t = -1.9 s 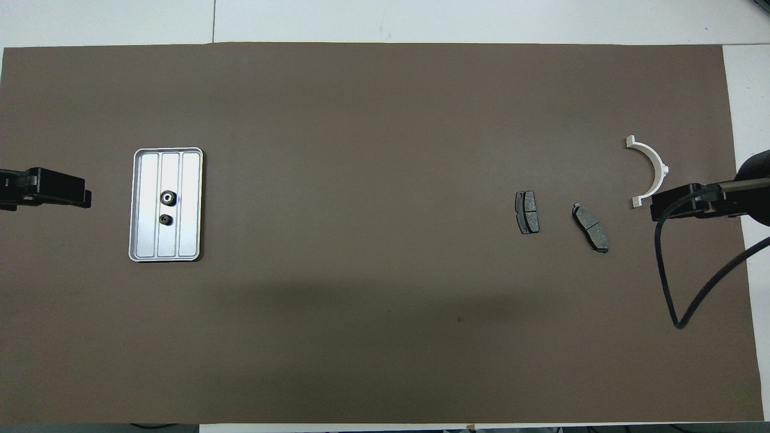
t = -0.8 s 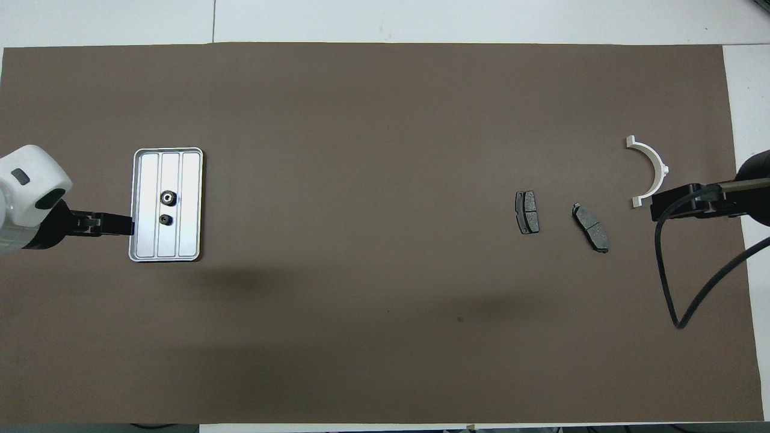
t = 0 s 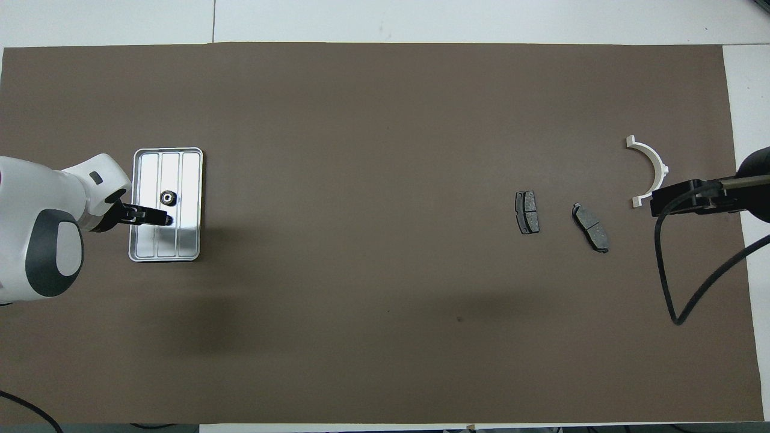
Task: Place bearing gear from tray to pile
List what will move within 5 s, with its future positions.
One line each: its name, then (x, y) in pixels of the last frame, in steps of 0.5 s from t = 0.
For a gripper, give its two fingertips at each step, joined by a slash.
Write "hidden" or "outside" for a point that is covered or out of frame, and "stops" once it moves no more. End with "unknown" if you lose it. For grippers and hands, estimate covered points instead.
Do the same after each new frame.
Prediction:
small black bearing gear: (166, 219) (166, 219) (166, 219) hidden hidden (161, 203) hidden hidden hidden hidden (345, 237)
robot's left gripper: (158, 217)/(113, 213) (173, 215)/(131, 211) (175, 216)/(142, 213) (184, 223)/(158, 221) (179, 225)/(161, 224) (164, 199)/(153, 200) (302, 209)/(292, 212) (348, 234)/(339, 237) (348, 235)/(339, 238) (350, 238)/(341, 241) (340, 218)/(300, 230)
robot's right gripper: (729, 204)/(657, 208) (724, 202)/(653, 206) (722, 198)/(651, 201) (722, 197)/(652, 201) (722, 198)/(652, 201) (721, 198)/(651, 202) (721, 198)/(651, 202) (713, 201)/(645, 204) (666, 196)/(606, 198) (600, 197)/(546, 196) (551, 191)/(503, 187)

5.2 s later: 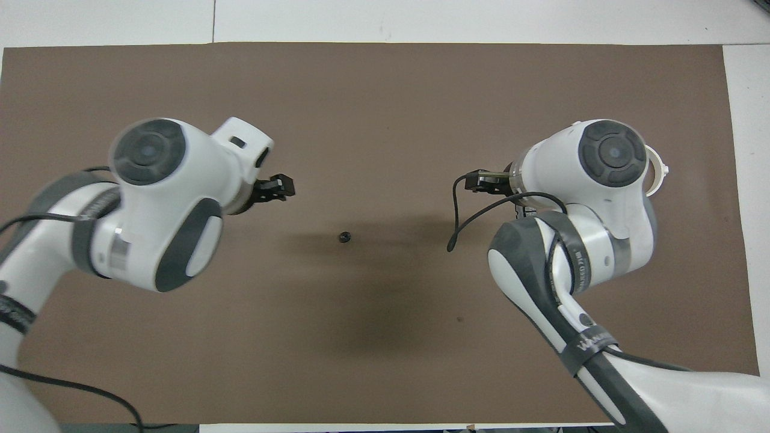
larger black bearing gear with silver centre: hidden (168, 197) (168, 197) (168, 197) (168, 197) (167, 196) (149, 184) (138, 173) hidden hidden hidden
robot's left gripper: (280, 193)/(232, 205) (154, 175)/(106, 179) (166, 176)/(126, 178) (173, 189)/(134, 190) (180, 200)/(142, 200) (173, 199)/(158, 199) (153, 185)/(137, 186) (143, 175)/(125, 176) (307, 206)/(290, 211) (353, 237)/(337, 241) (353, 248)/(338, 252)
robot's right gripper: (524, 193)/(478, 187) (442, 214)/(400, 200) (384, 225)/(348, 206) (362, 241)/(330, 221) (365, 244)/(333, 226) (363, 242)/(337, 227) (354, 235)/(345, 230) (424, 197)/(413, 194) (592, 141)/(579, 143) (592, 149)/(581, 151) (584, 150)/(573, 151)

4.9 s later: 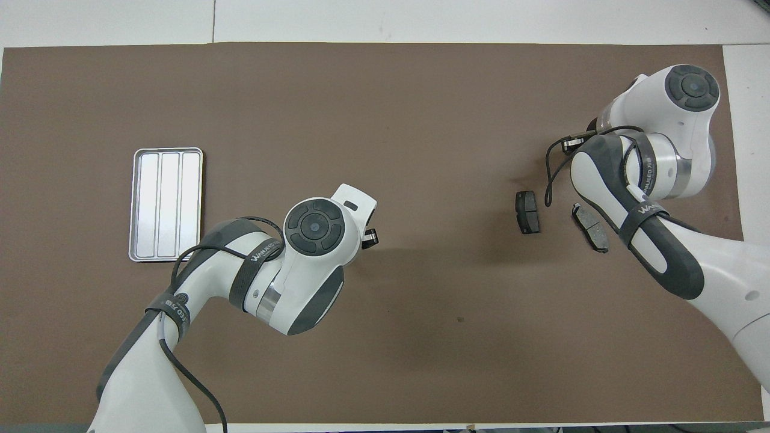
robot's left gripper: (352, 246)/(337, 251) (356, 252)/(341, 256) (358, 252)/(343, 256) (359, 229)/(317, 243) (219, 156)/(167, 175) (89, 159)/(33, 169) (83, 180)/(28, 184) (77, 180)/(18, 183) (61, 161)/outside (81, 171)/(14, 178) (98, 183)/(31, 187)
robot's right gripper: (583, 150)/(573, 151) (599, 145)/(560, 151) (585, 160)/(535, 161) (517, 188)/(466, 180) (454, 218)/(407, 200) (391, 251)/(351, 227) (370, 250)/(336, 227) (371, 251)/(337, 228) (371, 258)/(341, 236) (365, 259)/(340, 241) (360, 253)/(348, 244)

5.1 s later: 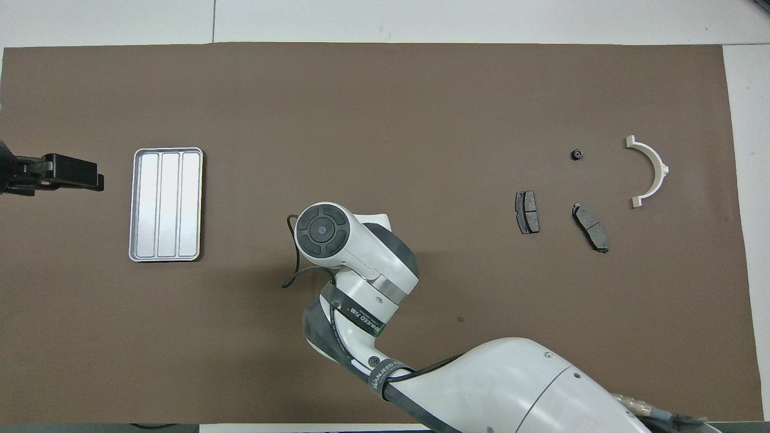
robot's left gripper: (100, 184)/(33, 188) (98, 189)/(32, 193) (108, 190)/(42, 193) stops
robot's right gripper: (367, 251)/(354, 242) (465, 173)/(448, 169) (544, 146)/(528, 145) (535, 153)/(520, 152) (543, 152)/(517, 152) (573, 145)/(530, 144) (639, 165)/(581, 167) (697, 203)/(627, 207) (714, 220)/(643, 222) (719, 216)/(651, 215) (709, 208)/(642, 207)

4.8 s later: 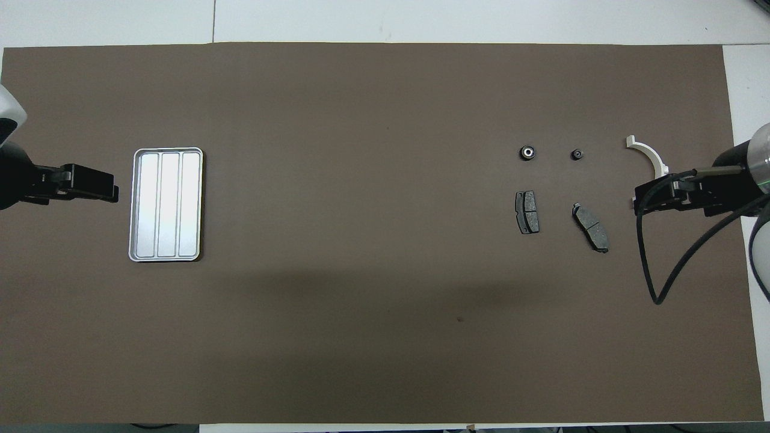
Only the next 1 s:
robot's right gripper: (706, 208)/(640, 208) (716, 199)/(647, 198) (721, 191)/(651, 191)

